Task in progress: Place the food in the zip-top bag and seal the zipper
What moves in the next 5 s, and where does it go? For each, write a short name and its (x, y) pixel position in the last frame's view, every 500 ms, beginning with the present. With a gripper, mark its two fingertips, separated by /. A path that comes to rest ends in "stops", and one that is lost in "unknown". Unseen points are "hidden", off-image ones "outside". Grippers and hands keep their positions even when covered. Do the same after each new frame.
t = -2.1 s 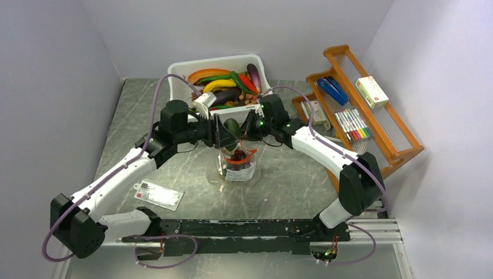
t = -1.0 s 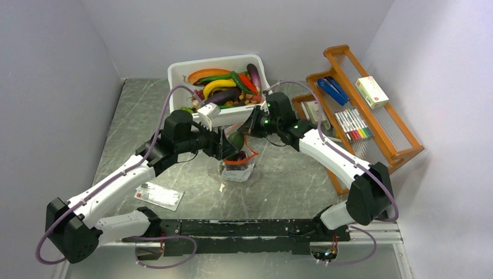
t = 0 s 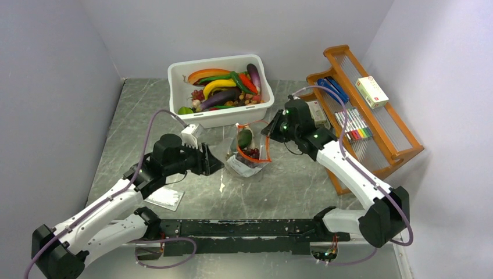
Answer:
clear zip-top bag with orange zipper: (246, 152) (250, 158) (255, 161) (253, 154) (246, 156) (246, 158) (241, 153) (235, 156) (227, 168) (230, 178) (231, 169)
green avocado: (245, 139) (246, 161) (255, 171) (244, 157) (238, 158) (239, 159) (241, 158) (236, 161) (229, 169) (233, 175) (234, 164)
dark red grapes: (251, 153) (261, 167) (269, 167) (261, 159) (252, 164) (254, 168) (250, 151) (247, 156) (243, 169) (246, 167) (245, 156)
orange toy pineapple: hidden (234, 163) (236, 164) (240, 145) (233, 146) (230, 149) (226, 163) (219, 164) (210, 172) (215, 190) (218, 182)
robot's left gripper: (215, 161)/(223, 164) (229, 150)/(237, 154) (234, 149)/(238, 167) (237, 147)/(237, 168) (224, 146)/(230, 167) (228, 150)/(232, 162) (231, 166)/(231, 167) (224, 147)/(231, 154) (200, 100)/(212, 103) (205, 140)/(214, 144) (209, 150)/(216, 157)
robot's right gripper: (262, 131)/(263, 132) (259, 136)/(260, 137) (257, 139)/(258, 139) (251, 128)/(252, 128) (243, 132)/(244, 132) (236, 136)/(236, 136) (228, 129)/(230, 128) (230, 134)/(231, 134) (221, 150)/(221, 149) (227, 149)/(227, 148) (226, 136)/(226, 135)

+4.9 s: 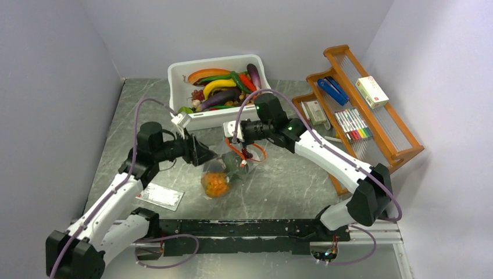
green avocado: (234, 164) (235, 160) (237, 159) (239, 157) (239, 157) (239, 157) (232, 159) (225, 161) (219, 163) (212, 164) (211, 162)
dark red grapes: (245, 156) (247, 155) (248, 155) (249, 154) hidden hidden hidden hidden hidden (214, 156) (221, 166)
orange toy pineapple: (217, 183) (221, 180) (222, 180) (223, 180) (223, 180) (223, 180) (228, 177) (234, 174) (240, 171) (246, 169) (244, 175)
robot's left gripper: (208, 148)/(216, 154) (217, 163)/(224, 168) (215, 164)/(223, 167) (214, 167)/(222, 170) (214, 166)/(222, 169) (213, 166)/(222, 169) (213, 166)/(221, 169) (199, 110)/(211, 122) (212, 132)/(216, 155) (221, 135)/(224, 155) (227, 148)/(227, 150)
robot's right gripper: (225, 138)/(225, 137) (230, 140)/(230, 137) (234, 137)/(235, 135) (244, 135)/(255, 129) (257, 140)/(271, 144) (242, 158)/(253, 162) (250, 156)/(252, 156) (229, 119)/(230, 118) (230, 150)/(230, 148) (226, 143)/(226, 141) (226, 154)/(226, 150)

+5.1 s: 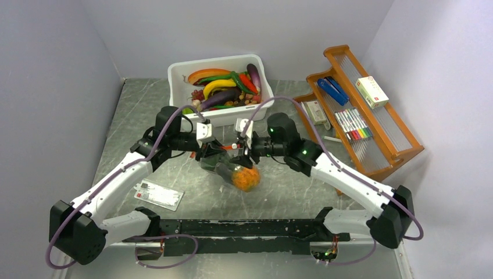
clear zip-top bag with orange zipper: (226, 166) (226, 167) (226, 167) (230, 166) (232, 165) (233, 164) (234, 164) (234, 163) (234, 164) (236, 165) (239, 164)
green avocado: (210, 161) (210, 163) (210, 163) (213, 166) (216, 168) stops
dark red grapes: (223, 169) (223, 170) (223, 169) (228, 167) (231, 167) (233, 166) (234, 166) (232, 165) (226, 166) (227, 167) (233, 167)
orange toy pineapple: (243, 177) (243, 180) (244, 178) (249, 173) (253, 169) (255, 166) (255, 166) (255, 166) (254, 168) (256, 169) (260, 167)
robot's right gripper: (229, 160)/(232, 147) (232, 168)/(238, 153) (231, 156)/(231, 155) (232, 155)/(232, 154) (232, 151)/(232, 150) (232, 150)/(232, 149) (231, 150)/(231, 149) (233, 149)/(234, 148) (228, 150)/(229, 144) (227, 150)/(227, 149) (235, 146)/(235, 146)

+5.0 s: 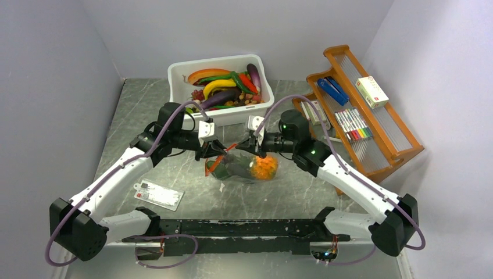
clear zip-top bag with orange zipper: (240, 164) (235, 162) (231, 159) (231, 138) (228, 132) (229, 131) (230, 131) (231, 132) (233, 134) (233, 136) (232, 139)
green avocado: (217, 169) (216, 168) (213, 165) (216, 149) (216, 144) (217, 142) (220, 140) (227, 138) (234, 136) (230, 139) (225, 144)
dark red grapes: (233, 167) (233, 168) (229, 167) (217, 141) (217, 137) (216, 135) (218, 136) (223, 140) (228, 143) (223, 147) (218, 151)
orange toy pineapple: (260, 167) (255, 166) (252, 164) (251, 135) (241, 125) (242, 125) (241, 126) (239, 127) (237, 129) (240, 128) (243, 129)
robot's left gripper: (226, 150)/(226, 153) (223, 152)/(223, 154) (225, 142)/(226, 144) (228, 122)/(229, 124) (230, 114)/(231, 114) (229, 113)/(231, 113) (231, 112)/(232, 111) (231, 109)/(233, 109) (228, 105)/(230, 105) (230, 109)/(232, 108) (238, 113)/(239, 114)
robot's right gripper: (236, 146)/(236, 145) (249, 136)/(250, 135) (248, 141)/(253, 127) (246, 142)/(255, 134) (226, 166)/(237, 159) (212, 168)/(227, 164) (207, 164)/(223, 161) (214, 158)/(223, 156) (234, 143)/(235, 143) (225, 149)/(226, 148) (235, 130)/(251, 117)

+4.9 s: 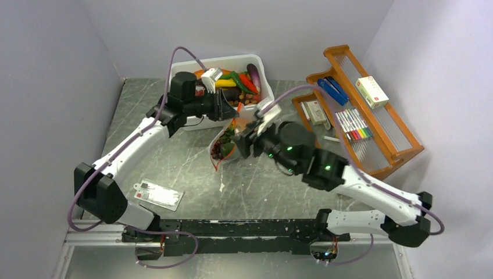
clear zip-top bag with orange zipper: (233, 138) (228, 149) (227, 154) (237, 153) (244, 154) (236, 158) (227, 158) (233, 161) (249, 163) (244, 160) (242, 162)
green avocado: (226, 143) (214, 154) (208, 163) (216, 157) (221, 156) (214, 164) (206, 163) (210, 162) (224, 163) (219, 162) (216, 166)
dark red grapes: (219, 151) (213, 153) (209, 154) (223, 155) (233, 157) (223, 160) (213, 157) (224, 161) (240, 164) (237, 163) (236, 167)
orange toy pineapple: (243, 127) (244, 148) (249, 158) (256, 156) (262, 155) (257, 156) (250, 160) (254, 164) (268, 166) (264, 166) (264, 171)
robot's left gripper: (238, 114)/(239, 115) (233, 117)/(233, 118) (230, 132)/(230, 134) (231, 137)/(231, 139) (225, 146)/(225, 148) (227, 144)/(227, 146) (230, 135)/(230, 138) (229, 141)/(229, 143) (228, 145)/(228, 147) (227, 143)/(229, 157) (233, 133)/(233, 148)
robot's right gripper: (231, 137)/(245, 125) (237, 139)/(248, 119) (234, 145)/(242, 123) (228, 140)/(228, 138) (251, 123)/(252, 122) (233, 158)/(233, 142) (228, 149)/(230, 129) (234, 140)/(234, 139) (237, 146)/(237, 145) (240, 147)/(240, 146) (239, 151)/(239, 150)

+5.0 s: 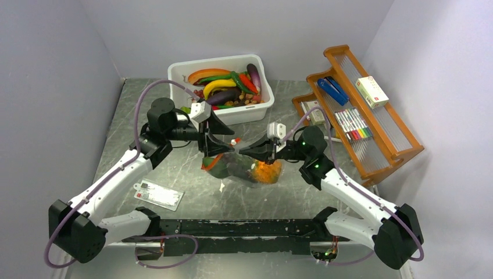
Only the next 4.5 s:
green avocado: (216, 166) (214, 167) (215, 164) (215, 166) (216, 166) (220, 162) (216, 172) (213, 176) (217, 175) (221, 174)
dark red grapes: (236, 167) (233, 170) (234, 165) (235, 168) (236, 168) (239, 164) (227, 167) (221, 166) (230, 170) (240, 174)
robot's left gripper: (233, 133)/(234, 148) (235, 139)/(235, 143) (235, 141)/(234, 149) (235, 138)/(235, 147) (235, 141)/(235, 143) (235, 147)/(235, 148) (234, 146)/(234, 148) (234, 149)/(234, 151) (231, 154)/(231, 156) (228, 158)/(228, 160)
robot's right gripper: (239, 151)/(239, 150) (237, 150)/(237, 149) (237, 147)/(237, 146) (237, 149)/(237, 148) (238, 150)/(238, 148) (238, 149)/(238, 147) (235, 151)/(236, 139) (231, 152)/(231, 151) (235, 153)/(235, 152) (241, 151)/(241, 150)

